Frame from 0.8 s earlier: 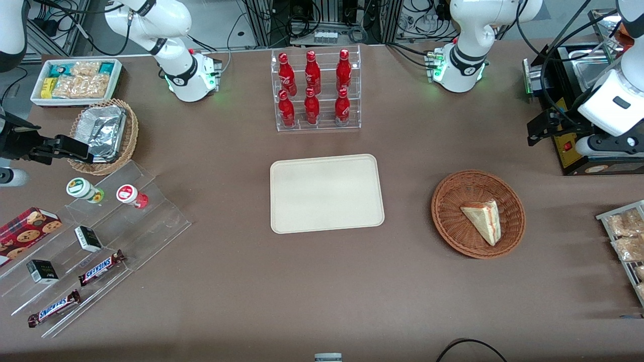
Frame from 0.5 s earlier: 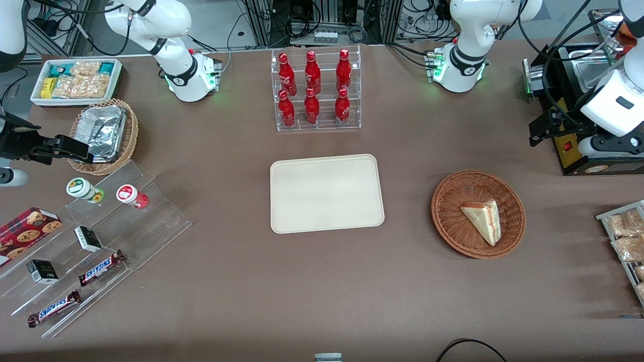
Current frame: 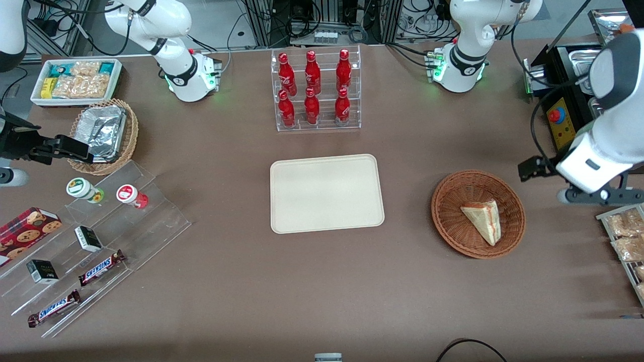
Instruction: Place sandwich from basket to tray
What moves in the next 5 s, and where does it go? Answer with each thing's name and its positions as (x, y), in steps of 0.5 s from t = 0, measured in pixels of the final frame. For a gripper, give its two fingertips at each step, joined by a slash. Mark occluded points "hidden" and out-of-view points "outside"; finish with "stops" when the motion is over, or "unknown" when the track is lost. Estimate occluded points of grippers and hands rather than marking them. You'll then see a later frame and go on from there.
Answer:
triangular sandwich: (484, 220) (484, 220) (484, 220) (484, 220) (484, 220) (484, 220) (481, 222) (469, 213) (417, 205) (358, 196) (328, 194)
gripper: (524, 177)/(565, 177) (518, 210)/(553, 206) (497, 220)/(525, 210) (486, 219)/(511, 208) (480, 216)/(505, 206) (476, 215)/(496, 207) (476, 216)/(484, 213) (476, 204)/(482, 202) (412, 189)/(418, 188) (350, 182)/(356, 181) (325, 182)/(330, 182)

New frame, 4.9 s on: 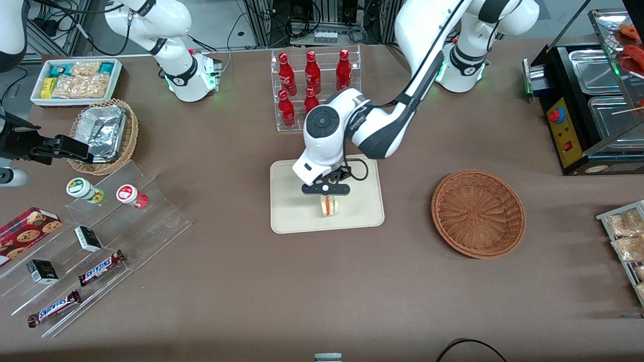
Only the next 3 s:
gripper: (327, 182)/(332, 182) (322, 180)/(327, 181) (319, 179)/(330, 179) (313, 179)/(341, 178) (366, 177)/(400, 172) (430, 166)/(467, 164) (485, 165)/(524, 166)

